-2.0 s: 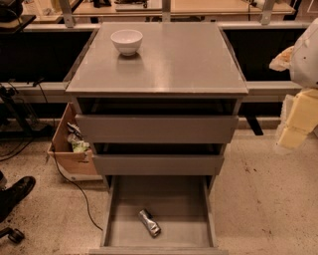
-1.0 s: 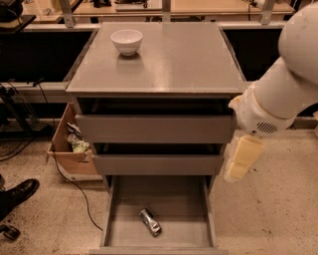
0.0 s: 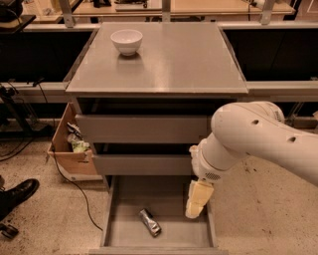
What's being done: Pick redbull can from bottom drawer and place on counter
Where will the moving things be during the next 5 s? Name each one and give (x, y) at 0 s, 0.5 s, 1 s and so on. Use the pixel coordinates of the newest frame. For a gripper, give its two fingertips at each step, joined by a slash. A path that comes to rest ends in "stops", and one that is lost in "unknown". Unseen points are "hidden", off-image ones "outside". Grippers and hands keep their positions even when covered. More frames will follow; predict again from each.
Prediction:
robot gripper: (190, 216)/(191, 149) (178, 231)/(182, 168) (166, 241)/(172, 185) (158, 245)/(167, 194) (156, 245)/(165, 197) (155, 239)/(169, 195) (153, 234)/(172, 194) (148, 230)/(170, 197) (143, 230)/(166, 200) (140, 233)/(163, 205) (141, 231)/(159, 211)

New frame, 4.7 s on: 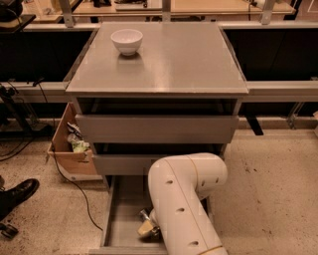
crumpled silver Red Bull can: (150, 223) (150, 223) (151, 222) (151, 220) (152, 219) (154, 225) (157, 224) (158, 222) (157, 218) (155, 210) (150, 199)
robot gripper: (140, 234)/(161, 207) (141, 230)/(157, 214) (143, 227)/(156, 215) (144, 225)/(155, 212) (146, 222)/(154, 210) (148, 228)/(156, 214) (151, 228)/(159, 213) (152, 226)/(159, 210) (151, 223)/(158, 205) (149, 216)/(155, 197) (144, 206)/(149, 186)

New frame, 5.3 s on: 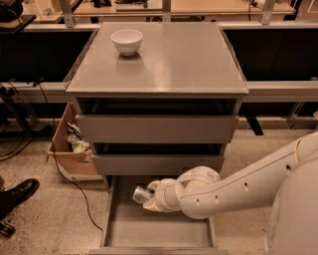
crumpled silver Red Bull can: (150, 199) (160, 193) (174, 175) (183, 159) (182, 153) (183, 124) (188, 94) (190, 77) (189, 72) (188, 67) (188, 71)
robot gripper: (144, 207)/(149, 186) (154, 199)/(159, 181) (168, 181)/(174, 163) (177, 165)/(183, 147) (176, 159)/(182, 141) (177, 131)/(183, 112) (180, 101)/(188, 81) (183, 85)/(190, 65) (182, 79)/(189, 60) (181, 74)/(188, 55) (180, 76)/(186, 60)

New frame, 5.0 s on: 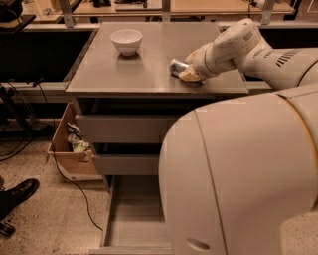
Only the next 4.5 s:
robot gripper: (180, 76)/(186, 60) (179, 76)/(186, 59) (175, 78)/(184, 56) (173, 83)/(191, 43) (172, 85)/(194, 38) (187, 81)/(208, 26) (204, 69)/(232, 7) (206, 71)/(235, 14) (208, 74)/(239, 21) (210, 75)/(241, 25)

